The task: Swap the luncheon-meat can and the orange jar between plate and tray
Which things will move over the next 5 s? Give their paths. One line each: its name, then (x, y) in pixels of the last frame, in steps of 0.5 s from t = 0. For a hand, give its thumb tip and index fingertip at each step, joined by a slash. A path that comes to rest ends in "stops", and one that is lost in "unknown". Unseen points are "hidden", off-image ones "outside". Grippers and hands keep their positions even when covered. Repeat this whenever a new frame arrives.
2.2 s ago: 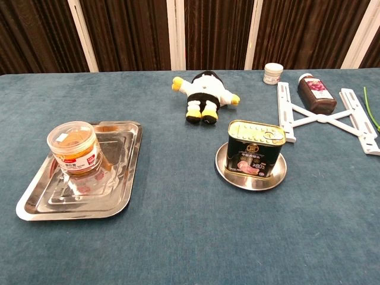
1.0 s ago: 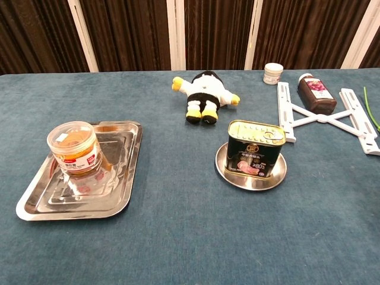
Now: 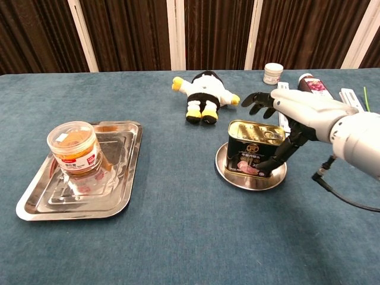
black luncheon-meat can with gold lid: (254, 149) (254, 149) (249, 145) (229, 132) (183, 123) (166, 132) stops
left robot hand: outside outside outside outside outside outside outside outside outside (37, 158)/(68, 103) (61, 162)/(89, 113)
right robot hand: (256, 167)/(242, 105) (249, 160)/(242, 114) (244, 154)/(241, 118) (222, 142)/(220, 104) (175, 134)/(175, 96) (162, 141)/(159, 100) (189, 132)/(176, 70) outside outside outside outside

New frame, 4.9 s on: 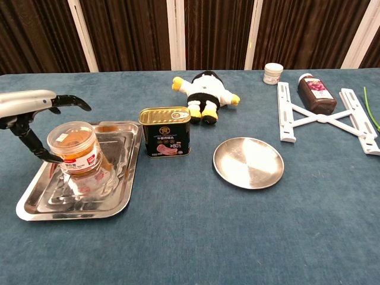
clear jar of orange rubber bands: (75, 149) (79, 147) (85, 143) (96, 141) (129, 145) (162, 160) (165, 174) (162, 176) (164, 183) stops
left robot hand: (62, 161)/(90, 110) (66, 160)/(92, 120) (75, 156)/(98, 120) (87, 153)/(110, 117) (117, 160)/(144, 120) (151, 176)/(176, 133) (153, 191)/(181, 144) (149, 192)/(179, 143) (149, 191)/(182, 139) (148, 174)/(186, 108) (159, 113)/(180, 58)

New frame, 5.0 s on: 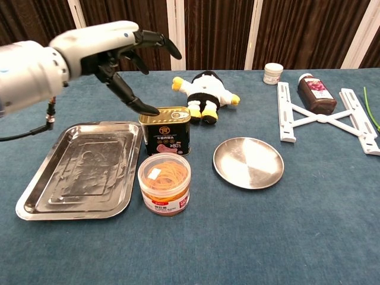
black luncheon-meat can with gold lid: (166, 132) (166, 132) (166, 132) (168, 132) (156, 112) (96, 120) (76, 142) (75, 150) stops
left robot hand: (159, 113)/(180, 58) (162, 128)/(176, 82) (169, 147)/(183, 107) (173, 142)/(181, 108) (155, 121)/(169, 84) (93, 128)/(108, 90) (74, 154)/(93, 116) (56, 146)/(80, 95) (41, 123)/(62, 62) outside outside
right robot hand: outside outside outside outside outside outside outside outside outside (336, 194)/(303, 113) (245, 213)/(194, 132)

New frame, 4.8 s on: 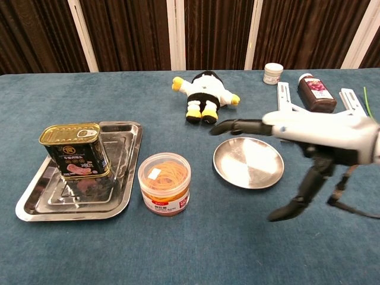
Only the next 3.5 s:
clear jar of orange rubber bands: (164, 183) (164, 183) (164, 183) (170, 182) (214, 153) (242, 145) (250, 150) (250, 152)
right robot hand: (269, 219)/(210, 132) (210, 205)/(169, 131) (176, 207)/(144, 140) (175, 200)/(156, 154) (220, 169)/(200, 126) (250, 159)/(228, 120) (277, 150)/(249, 99) outside

